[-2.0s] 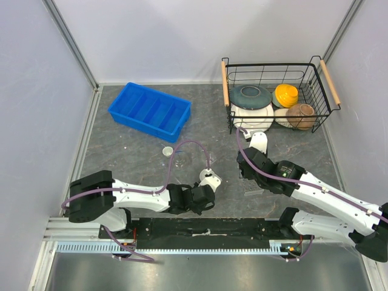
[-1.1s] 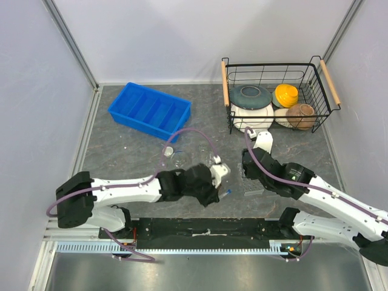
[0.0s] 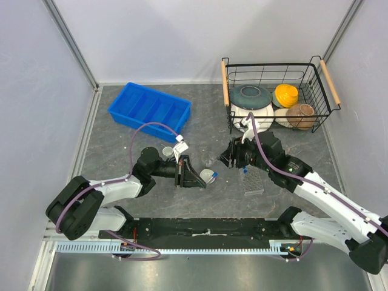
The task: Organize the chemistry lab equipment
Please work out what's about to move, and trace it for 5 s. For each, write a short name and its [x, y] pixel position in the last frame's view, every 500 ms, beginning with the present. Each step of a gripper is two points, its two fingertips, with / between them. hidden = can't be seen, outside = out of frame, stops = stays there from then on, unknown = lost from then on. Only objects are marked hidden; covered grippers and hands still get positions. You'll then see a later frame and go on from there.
blue-capped test tube: [210, 179] [205, 176] [205, 176] [205, 176] [205, 176] [206, 176] hidden [244, 169] [244, 171] hidden hidden
robot's left gripper: [206, 185]/[206, 185] [200, 182]/[200, 182] [200, 182]/[200, 182] [200, 182]/[200, 182] [200, 183]/[200, 183] [200, 178]/[199, 185] [197, 172]/[204, 177] [188, 174]/[202, 178] [182, 172]/[197, 176] stops
robot's right gripper: [218, 157]/[227, 154] [212, 162]/[218, 159] [207, 171]/[212, 168] [206, 174]/[208, 172] [205, 172]/[206, 171] [209, 170]/[209, 170] [235, 159]/[235, 159] [248, 168]/[248, 168] [249, 170]/[249, 170] stops

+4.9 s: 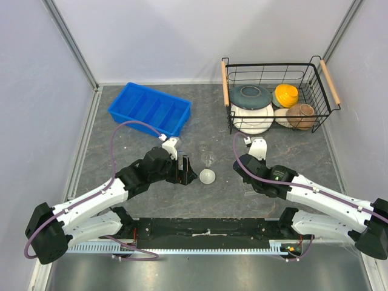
robot's right gripper: [248, 171]/[248, 171] [248, 171]/[248, 171] [247, 173]/[247, 173] [247, 174]/[247, 174] [242, 174]/[250, 174] [232, 167]/[243, 166] [218, 175]/[235, 171] [212, 184]/[231, 178] [209, 194]/[227, 186] [211, 196]/[229, 188] [214, 192]/[233, 186]

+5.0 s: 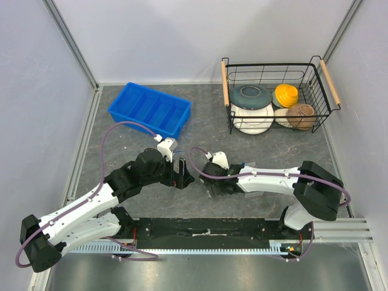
clear test tube rack: [252, 179] [252, 179] [253, 180] [260, 179] [272, 178] [284, 179] stops
robot's left gripper: [177, 173]/[193, 178] [177, 174]/[193, 179] [177, 174]/[194, 179] [177, 174]/[194, 180] [177, 174]/[194, 180] [177, 174]/[193, 179] [177, 163]/[195, 168] [165, 119]/[185, 119] [151, 102]/[168, 97] [143, 111]/[160, 107] [142, 116]/[159, 113]
robot's right gripper: [214, 192]/[233, 186] [215, 186]/[234, 183] [221, 178]/[240, 179] [228, 173]/[247, 176] [240, 166]/[258, 173] [257, 163]/[274, 172] [248, 162]/[268, 167] [233, 146]/[255, 147] [222, 150]/[243, 147] [217, 154]/[238, 150] [216, 156]/[237, 151]

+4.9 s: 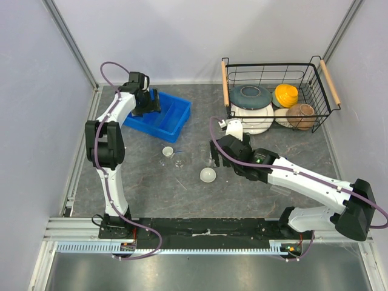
blue divided bin: [149, 112] [149, 112] [152, 116] [156, 121] [162, 128] [169, 134] [173, 138] stops
small white crucible: [168, 152] [168, 152] [168, 152] [168, 153] [166, 159] [165, 165] [160, 173] [151, 181] [141, 182] [133, 176] [128, 166]
small glass beaker: [203, 147] [203, 147] [203, 147] [203, 148] [203, 151] [203, 155] [202, 157] hidden hidden hidden hidden
thin glass rod: [181, 184] [181, 184] [181, 184] [180, 184] [179, 185] [178, 186] [177, 189] [177, 194] [174, 204] stops
robot's left gripper: [143, 116]/[159, 112] [143, 118]/[156, 115] [148, 127]/[152, 126] [157, 131]/[157, 131] [169, 139]/[169, 139] [174, 145]/[174, 145] [174, 149]/[174, 149] [170, 152]/[177, 150] [163, 143]/[182, 139] [142, 132]/[162, 125] [134, 141]/[154, 135]
robot's right gripper: [216, 156]/[237, 151] [218, 159]/[239, 155] [222, 160]/[243, 157] [225, 161]/[246, 158] [227, 162]/[248, 159] [227, 165]/[248, 162] [221, 169]/[241, 164] [197, 176]/[216, 167] [179, 171]/[197, 161] [172, 169]/[189, 160] [173, 169]/[184, 162]

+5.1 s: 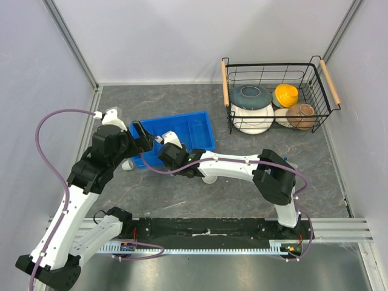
small white crucible: [127, 165] hidden hidden hidden hidden [119, 162] [112, 163] [108, 164] [102, 163] hidden hidden
clear flask with blue tip: hidden hidden hidden [187, 172] hidden [187, 155] [179, 156] hidden hidden [195, 121] [199, 121]
robot's left gripper: [133, 143]/[153, 137] [133, 148]/[153, 143] [132, 148]/[152, 144] [134, 149]/[153, 144] [138, 138]/[157, 135] [130, 133]/[150, 128] [134, 128]/[153, 125] [130, 115]/[150, 112] [120, 127]/[141, 124] [125, 148]/[144, 146] [133, 154]/[152, 152]
robot's right gripper: [174, 167]/[184, 161] [175, 161]/[179, 159] [175, 161]/[179, 159] [181, 167]/[185, 165] [188, 151]/[192, 148] [184, 146]/[188, 143] [176, 150]/[181, 148] [173, 156]/[178, 154] [188, 140]/[193, 138] [194, 110]/[198, 109] [198, 113]/[202, 112]

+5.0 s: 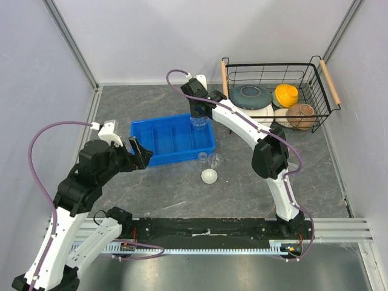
clear flask with blue tip: [199, 121] [198, 128] [198, 129] [198, 129] [198, 129] hidden hidden [198, 129] stops
robot's right gripper: [197, 113]/[202, 112] [197, 122]/[201, 122] [197, 122]/[201, 121] [191, 122]/[201, 120] [180, 118]/[195, 113] [197, 146]/[210, 141] [195, 152]/[207, 147] [194, 157]/[201, 154] [197, 158]/[201, 156] [200, 158]/[200, 158] [197, 157]/[197, 157]

